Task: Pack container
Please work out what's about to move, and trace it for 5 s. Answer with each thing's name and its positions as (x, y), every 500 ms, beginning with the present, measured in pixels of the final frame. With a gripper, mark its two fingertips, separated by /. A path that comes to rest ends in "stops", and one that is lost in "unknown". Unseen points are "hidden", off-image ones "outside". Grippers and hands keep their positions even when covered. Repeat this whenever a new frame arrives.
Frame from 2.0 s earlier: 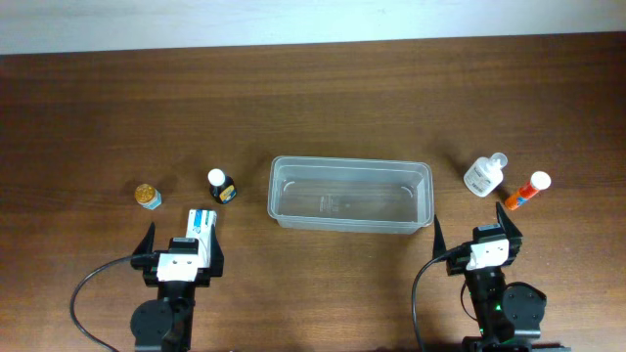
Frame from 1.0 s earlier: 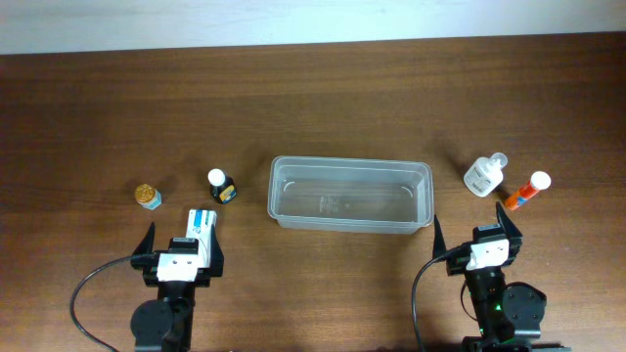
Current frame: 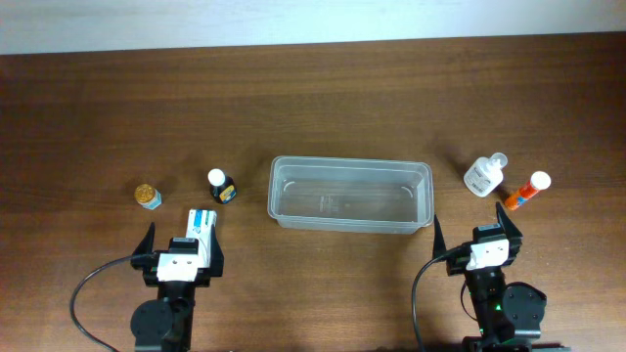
robot's left gripper: (156, 225)/(210, 227) (156, 225)/(210, 227) (156, 225)/(210, 227) (156, 225)/(210, 227) (153, 224)/(208, 222) (141, 194)/(199, 192) (156, 184)/(209, 183) (161, 191)/(212, 190) stops
robot's right gripper: (435, 218)/(488, 207) (435, 219)/(488, 207) (435, 218)/(488, 207) (440, 216)/(492, 209) (463, 189)/(520, 189) (466, 131)/(523, 131) (487, 137)/(537, 146) (477, 159)/(512, 166) (483, 167)/(502, 171) (487, 168)/(498, 170) (490, 165)/(495, 166)

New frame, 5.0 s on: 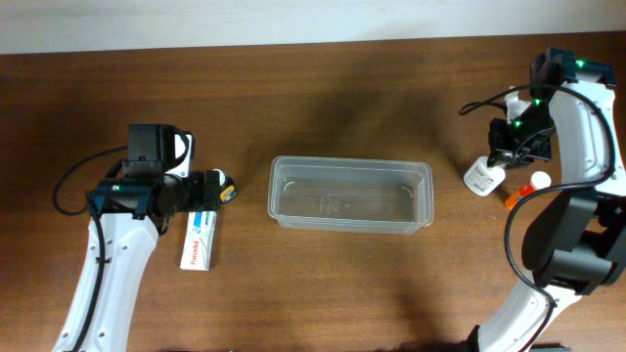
white squeeze bottle: (485, 175) (470, 168) (438, 171) (409, 176) stops
orange tube with white cap: (526, 192) (526, 192) (526, 192) hidden hidden hidden hidden hidden (503, 190) (448, 183) (424, 195)
robot's right gripper: (490, 165)/(495, 166) (485, 161)/(490, 161) (441, 173)/(447, 173) (412, 174)/(417, 174) (405, 175)/(428, 172) (436, 132)/(489, 132) (522, 159)/(570, 183) (519, 182)/(536, 191) (522, 186)/(528, 189) (446, 173)/(457, 172) (413, 201)/(424, 199)

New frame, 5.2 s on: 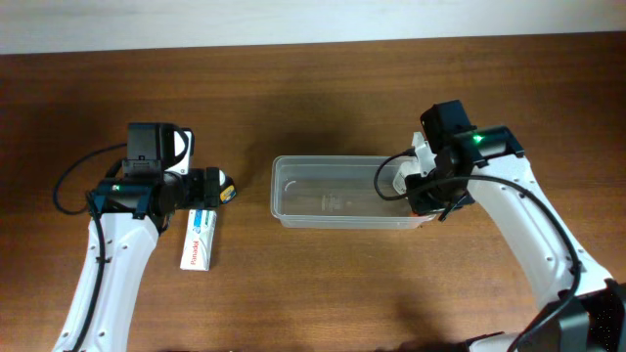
dark bottle with white cap: (222, 188) (222, 188) (222, 188) (222, 188) (222, 188) (251, 169) (280, 150) (363, 178) (369, 177) (377, 183) (378, 185)
robot's left gripper: (161, 186)/(212, 186) (161, 186)/(212, 186) (163, 166)/(215, 164) (187, 165)/(232, 162) (203, 180)/(228, 178) (210, 182)/(221, 181) (250, 134)/(263, 136) (360, 158)/(371, 165) (372, 164)/(383, 171) (372, 163)/(390, 173) (357, 162)/(384, 178)
robot's right gripper: (414, 209)/(426, 207) (404, 207)/(440, 202) (462, 148)/(516, 156) (476, 156)/(525, 171) stops

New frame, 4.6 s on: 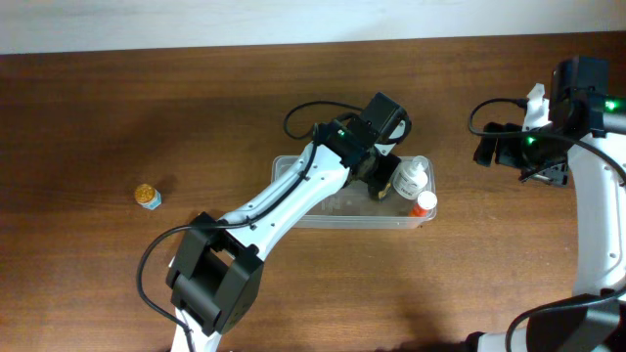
small jar with gold lid: (148, 197) (148, 197) (148, 197) (148, 197) (148, 197) hidden hidden hidden (356, 200) stops
robot's left gripper: (372, 162)/(390, 174) (331, 150)/(369, 169) (144, 162)/(200, 155) (122, 205)/(166, 185) (143, 202)/(170, 190) (155, 207)/(169, 200) (246, 136)/(264, 138) (344, 181)/(359, 189) (305, 162)/(331, 172) (171, 181)/(213, 180) (172, 246)/(218, 242)

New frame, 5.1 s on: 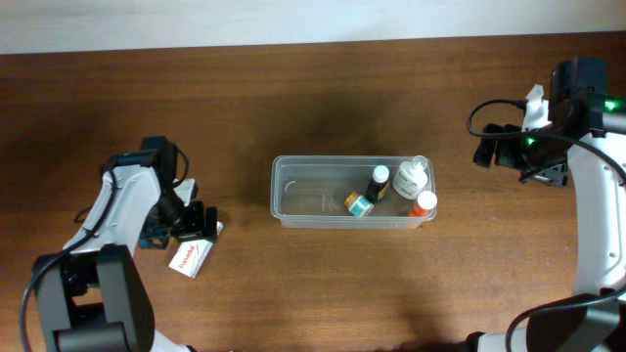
white Panadol box: (196, 245) (196, 245) (204, 203) (233, 155) (308, 160) (326, 184) (319, 196) stops
robot's left gripper: (169, 248)/(215, 242) (178, 259)/(222, 254) (192, 259)/(208, 258) (222, 169)/(238, 169) (322, 164)/(333, 177) (304, 185)/(320, 204) (184, 95)/(240, 110) (110, 122)/(169, 113) (103, 226)/(168, 216) (130, 284)/(189, 274) (130, 284)/(189, 274)
robot's right gripper: (474, 159)/(524, 174) (474, 159)/(524, 174) (474, 159)/(524, 174) (474, 160)/(524, 174) (474, 160)/(524, 174) (474, 159)/(524, 174) (458, 133)/(510, 138) (429, 121)/(482, 116) (451, 196)/(510, 191) (443, 246)/(495, 243) (456, 251)/(512, 250)

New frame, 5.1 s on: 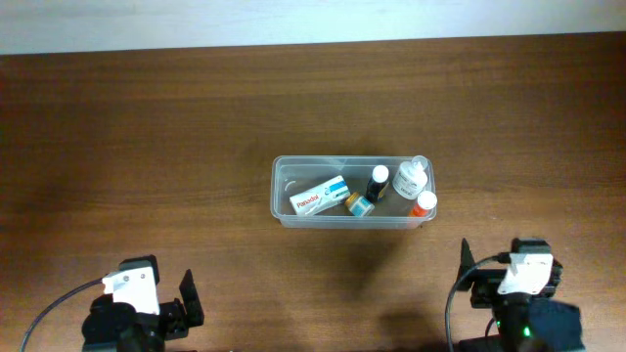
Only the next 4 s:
robot's left gripper: (130, 284)/(189, 274) (130, 284)/(189, 274) (130, 284)/(189, 274) (130, 284)/(189, 274) (145, 250)/(200, 245) (161, 226)/(213, 226) stops
robot's right gripper: (463, 244)/(522, 243) (444, 213)/(499, 210) stops

